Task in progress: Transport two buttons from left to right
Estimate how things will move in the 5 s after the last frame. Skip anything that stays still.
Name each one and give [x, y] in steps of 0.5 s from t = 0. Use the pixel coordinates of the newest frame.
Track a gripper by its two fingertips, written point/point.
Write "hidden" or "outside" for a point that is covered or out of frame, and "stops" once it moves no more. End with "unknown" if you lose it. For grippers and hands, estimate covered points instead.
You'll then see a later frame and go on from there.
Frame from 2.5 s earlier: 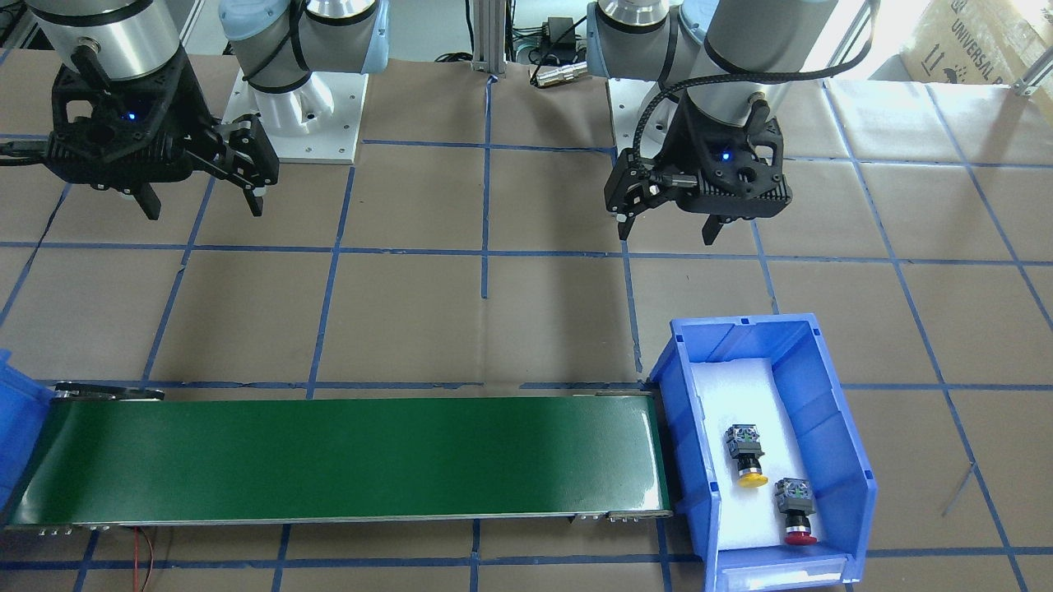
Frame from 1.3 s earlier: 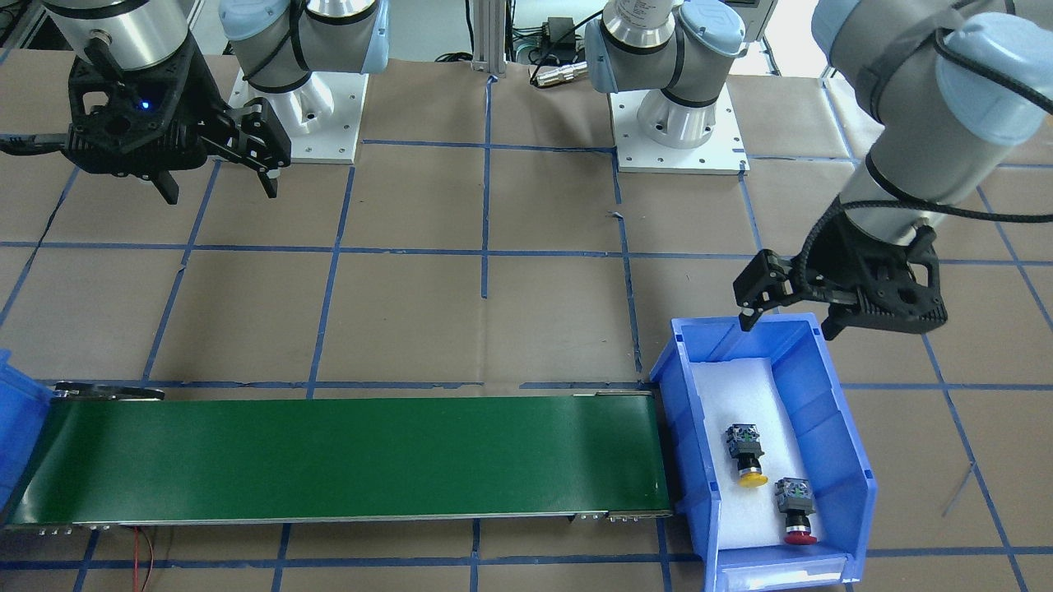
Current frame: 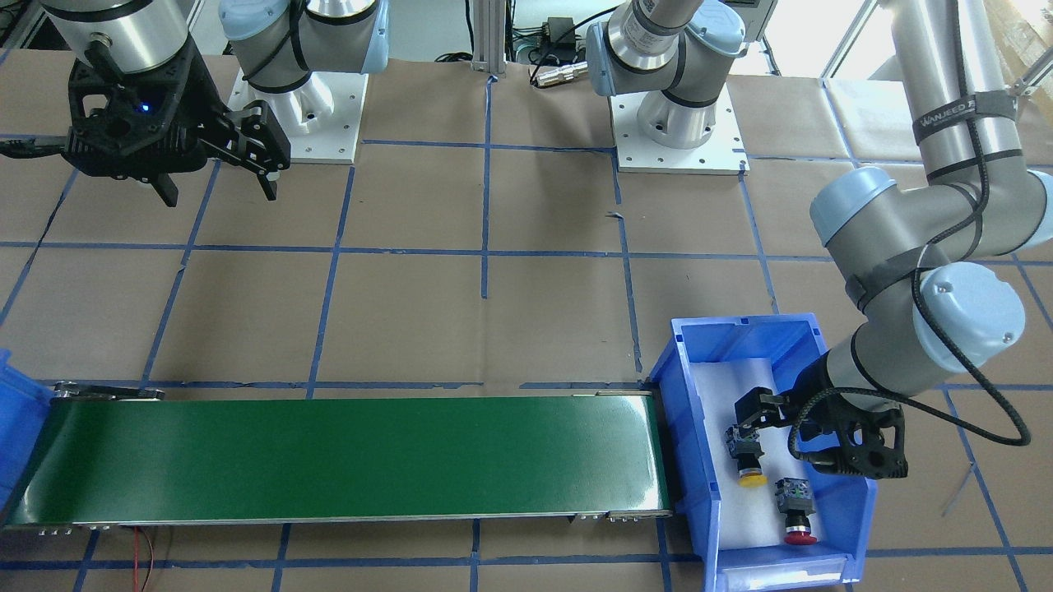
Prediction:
yellow push button: [747, 454] [747, 454] [747, 454] [749, 450] [757, 431] [765, 412] [769, 396] [716, 414] [663, 432] [626, 445] [608, 449]
robot's left gripper: [798, 433]/[742, 429] [781, 433]/[727, 429] [773, 441]/[722, 436] [768, 444]/[719, 440] [759, 443]/[724, 440] [758, 428]/[730, 425] [776, 375]/[745, 371] [716, 389]/[684, 387] [668, 427]/[637, 423] [634, 424]/[605, 419] [649, 428]/[594, 419]

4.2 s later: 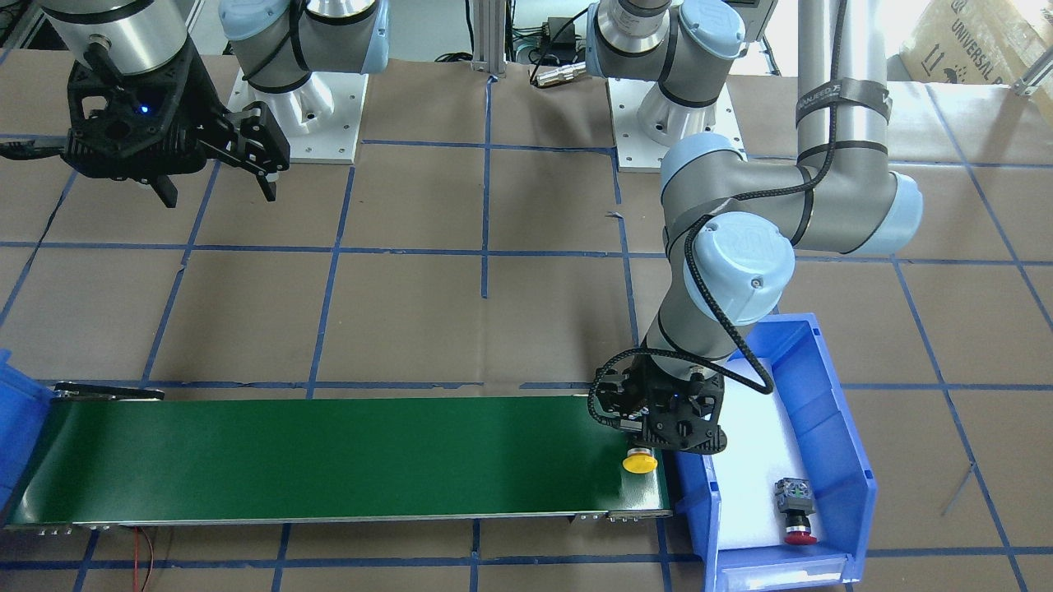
yellow push button: [638, 441] [615, 448] [604, 449] [595, 449] [586, 449] [575, 449] [565, 450] [554, 451] [544, 451] [533, 451] [523, 451]
robot's left gripper: [651, 425]/[621, 421] [632, 425]/[600, 419] [667, 430]/[597, 419] [751, 419]/[676, 415] [794, 402]/[719, 398] [800, 391]/[726, 382] [793, 378]/[721, 367] [804, 404]/[732, 378] [801, 446]/[738, 401] [801, 478]/[746, 422] [795, 492]/[749, 432]

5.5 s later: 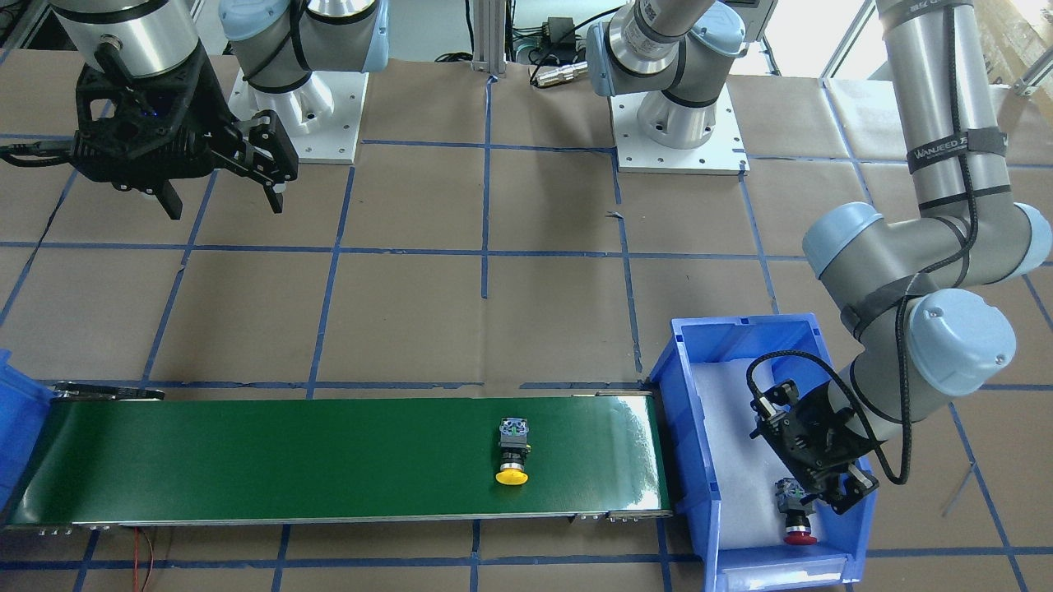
yellow push button: [513, 451] [503, 451] [493, 452] [482, 452] [471, 452] [460, 452] [449, 452] [439, 453] [427, 453] [416, 454] [405, 454]
robot's left gripper: [801, 497]/[755, 437] [802, 504]/[756, 444] [807, 505]/[760, 445] [817, 511]/[769, 451] [822, 520]/[772, 459] [821, 522]/[772, 461] [819, 521]/[771, 462] [814, 521]/[767, 462] [810, 521]/[765, 463] stops
robot's right gripper: [277, 210]/[185, 217] [282, 215]/[191, 220] [309, 252]/[222, 254] [335, 288]/[250, 289] [356, 350]/[274, 352] [372, 388]/[293, 390] [389, 414]/[315, 408] [416, 418]/[346, 407] [442, 427]/[374, 416] [441, 441]/[373, 429] [440, 456]/[374, 445]

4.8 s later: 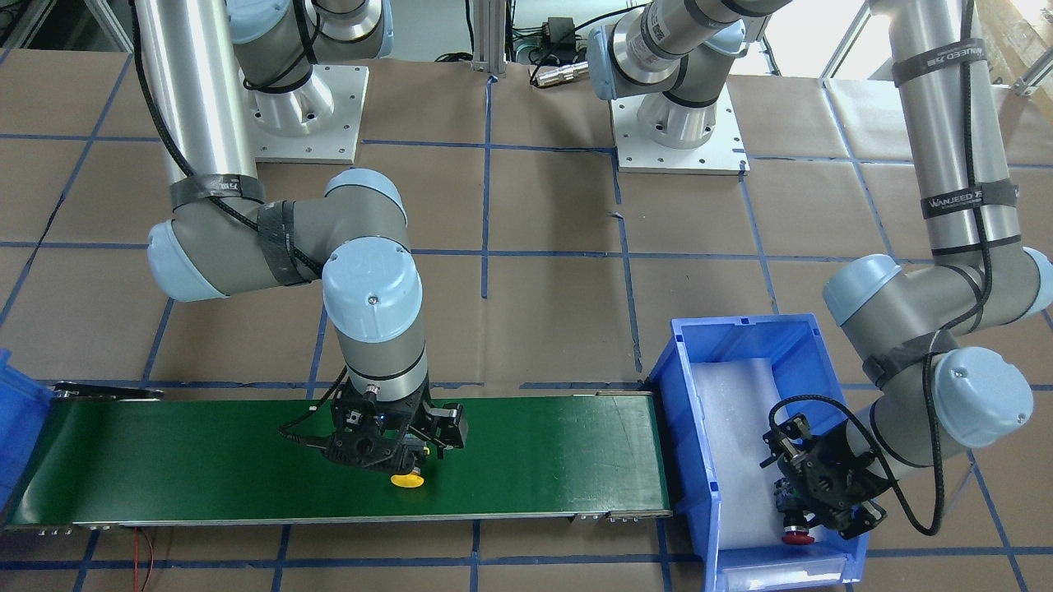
yellow push button: [410, 454] [398, 455] [325, 448] [210, 434] [94, 421] hidden hidden hidden hidden hidden hidden
robot's left gripper: [807, 520]/[764, 465] [798, 516]/[770, 479] [798, 510]/[779, 486] [812, 500]/[791, 475] [830, 509]/[786, 455] [823, 514]/[776, 454] [819, 516]/[773, 457] [822, 519]/[776, 460] [824, 528]/[777, 468] [816, 529]/[771, 469] [810, 526]/[767, 467]
robot's right gripper: [441, 451]/[374, 439] [431, 458]/[374, 449] [410, 459]/[379, 455] [322, 461]/[287, 459] [141, 425]/[101, 426] outside outside outside outside outside outside

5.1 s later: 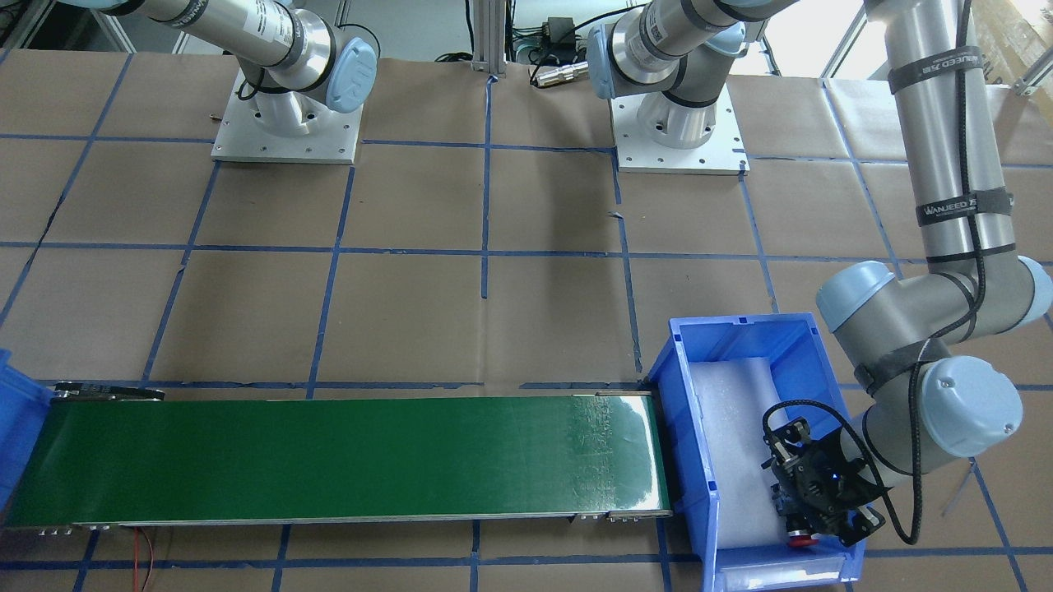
red push button: [793, 513] [789, 510] [788, 510] [788, 510] [788, 510] [788, 510] [788, 510] [794, 506] [799, 502] [804, 498] [776, 476]
robot's left gripper: [810, 526]/[767, 467] [802, 518]/[772, 477] [806, 516]/[779, 480] [812, 509]/[784, 473] [816, 516]/[771, 457] [809, 518]/[766, 459] [805, 518]/[763, 460] [792, 507]/[768, 474] [799, 510]/[774, 477] [818, 500]/[790, 465] [832, 465]/[802, 429]
robot's right gripper: outside outside outside outside outside outside outside outside [125, 388]/[11, 407] [226, 310]/[126, 327] [258, 253]/[169, 267]

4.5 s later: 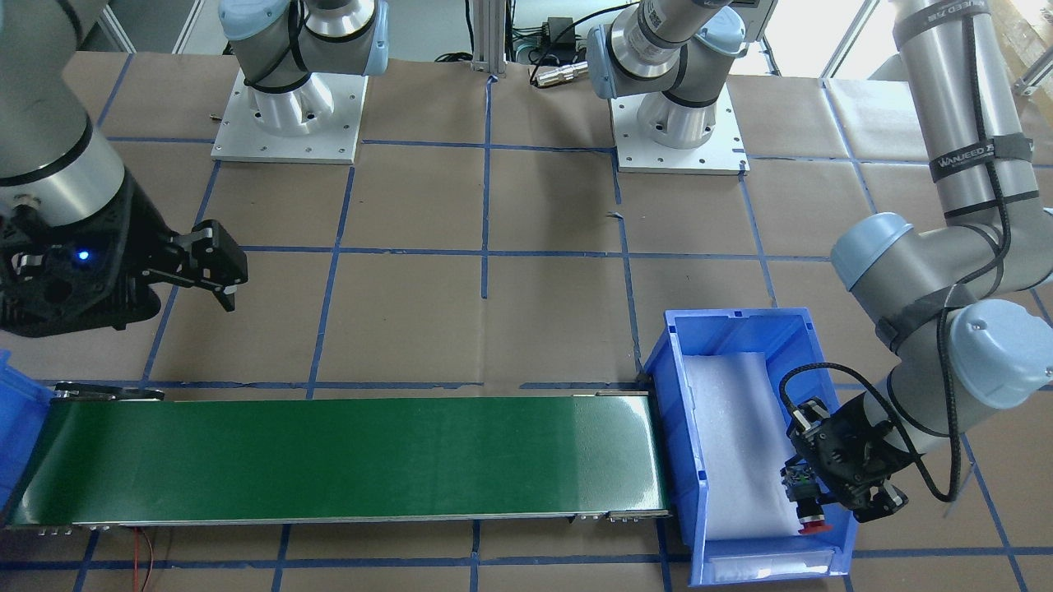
red push button: [805, 498] [775, 475] [745, 452] [703, 442] [648, 449] [592, 457] [579, 458] [570, 458] [561, 459] [551, 459] [540, 459]
robot's left gripper: [818, 499]/[791, 465] [833, 463]/[802, 427] [786, 444]/[757, 406] [710, 445]/[683, 408] [633, 463]/[609, 429] [610, 461]/[583, 426] [642, 468]/[593, 414] [745, 428]/[681, 378] [758, 338]/[695, 289] [732, 275]/[670, 225] [721, 260]/[661, 212]
robot's right gripper: [228, 307]/[128, 324] [258, 252]/[169, 266] [258, 245]/[167, 260] [261, 246]/[167, 262] stops

